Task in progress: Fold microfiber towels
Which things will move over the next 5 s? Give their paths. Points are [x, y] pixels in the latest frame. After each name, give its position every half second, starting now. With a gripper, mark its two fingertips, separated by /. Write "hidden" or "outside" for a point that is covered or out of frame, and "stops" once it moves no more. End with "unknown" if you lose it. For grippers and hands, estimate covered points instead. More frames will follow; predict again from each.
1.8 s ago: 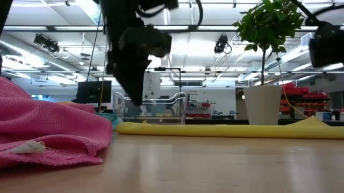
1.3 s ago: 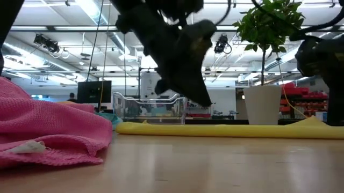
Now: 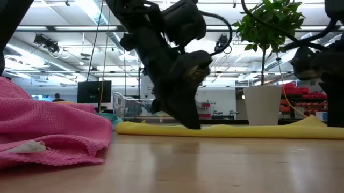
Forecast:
yellow microfiber towel: [239, 130] [238, 129] [236, 129] [231, 130] [215, 133] [215, 133] [215, 134] [235, 143] [243, 145] [250, 146] [258, 147]
robot's left gripper: [200, 133]/[200, 132] [214, 88]/[214, 88] [158, 109]/[158, 109] [144, 131]/[145, 131] [160, 119]/[161, 118] [160, 102]/[161, 102] [142, 140]/[142, 140] [167, 143]/[167, 142] [218, 85]/[219, 84] [185, 130]/[185, 130] [177, 144]/[178, 143]
robot's right gripper: [336, 132]/[336, 132] [311, 129]/[311, 129] [296, 97]/[296, 97] [325, 134]/[325, 134] [285, 121]/[285, 121] [253, 76]/[253, 76] [221, 125]/[221, 125] [286, 133]/[286, 133] [337, 79]/[337, 79] [276, 116]/[276, 116] outside

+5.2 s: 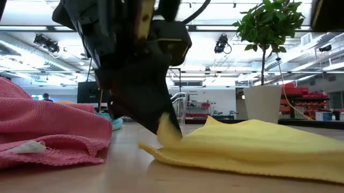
yellow microfiber towel: [260, 148] [260, 148] [260, 148] [260, 149] [260, 149] [260, 150] [255, 115] [252, 105] [250, 109] [250, 113] [250, 117]
robot's left gripper: [177, 142]/[178, 141] [126, 115]/[115, 113] [183, 104]/[149, 123] [168, 129]/[116, 153] [173, 146]/[121, 175] [166, 156]/[144, 168] [160, 152]/[159, 153] outside [197, 45]/[197, 45] [214, 88]/[214, 88] [226, 76]/[226, 76]
robot's right gripper: outside outside outside outside/[326, 116] outside outside outside outside [307, 40]/[307, 43] [299, 84]/[300, 86] [300, 110]/[302, 113]

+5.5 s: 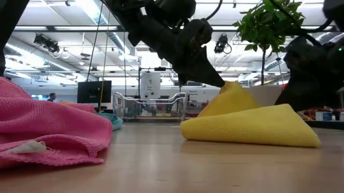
yellow microfiber towel: [250, 121] [250, 121] [250, 121] [252, 116] [267, 88] [271, 90] [276, 91] [272, 111] [256, 127] [245, 127] [248, 128]
robot's left gripper: [223, 84]/[223, 84] [223, 85]/[223, 85] [222, 86]/[222, 86] [219, 77]/[219, 77] [217, 34]/[217, 34] [174, 8]/[174, 8] [191, 43]/[191, 42] [208, 94]/[208, 94] [214, 106]/[214, 106] [211, 113]/[213, 112] [212, 71]/[214, 66]
robot's right gripper: [276, 107]/[282, 114] [266, 118]/[269, 122] [265, 120]/[265, 122] [268, 81]/[268, 81] outside outside outside [315, 99]/[315, 100] [300, 120]/[300, 120] [286, 122]/[287, 122] [287, 131]/[287, 131]

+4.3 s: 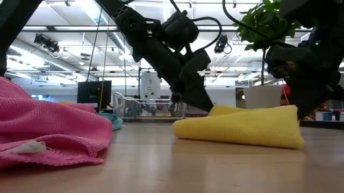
yellow microfiber towel: [243, 127] [248, 128] [247, 128] [244, 131] [241, 133] [240, 132] [240, 132] [252, 135] [264, 138] [264, 138] [260, 137]
robot's left gripper: [213, 112]/[213, 112] [206, 87]/[209, 84] [236, 80]/[237, 80] [262, 111]/[263, 111] [258, 148]/[259, 148] [265, 81]/[266, 80] [238, 107]/[238, 107] [215, 128]/[216, 128] [221, 102]/[222, 102] [219, 99]/[219, 98] [201, 134]/[201, 134]
robot's right gripper: [293, 122]/[293, 122] [288, 131]/[288, 131] [288, 131]/[288, 131] [288, 132]/[288, 132] [289, 132]/[289, 132] [271, 102]/[278, 107] [268, 74]/[269, 76] [295, 143]/[295, 143] outside [343, 121]/[343, 121] outside

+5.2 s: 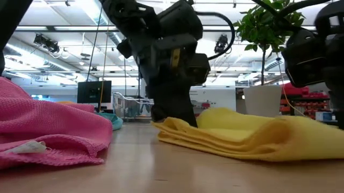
yellow microfiber towel: [259, 136] [263, 139] [266, 140] [266, 140] [265, 140] [265, 140] [265, 140] [265, 140] [265, 140] [264, 138] [258, 136]
robot's left gripper: [196, 131]/[196, 131] [212, 83]/[212, 82] [176, 113]/[180, 102] [172, 109]/[172, 96] [182, 109]/[173, 112] [187, 109]/[181, 112] [185, 110]/[178, 112] [181, 122]/[174, 125] [183, 121]/[177, 124] [186, 108]/[185, 108] [177, 94]/[176, 94]

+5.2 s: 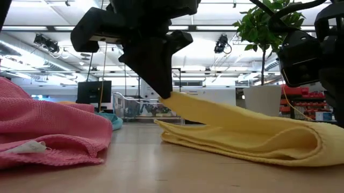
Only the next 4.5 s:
yellow microfiber towel: [255, 135] [255, 138] [258, 140] [258, 137] [254, 134] [248, 132] [248, 132] [248, 132] [252, 132] [252, 131]
robot's left gripper: [170, 97]/[168, 98] [165, 102]/[159, 103] [223, 113]/[223, 113] [213, 131]/[213, 131] [173, 86]/[173, 85] [160, 66]/[160, 66] [159, 87]/[168, 73] [158, 128]/[177, 106] [174, 139]/[191, 121] [176, 145]/[180, 143]
robot's right gripper: outside outside [301, 63]/[301, 64] outside [270, 126]/[270, 126] [237, 101]/[237, 101] [282, 94]/[284, 99] [283, 112]/[297, 126] [266, 124]/[279, 137] [270, 131]/[270, 131]

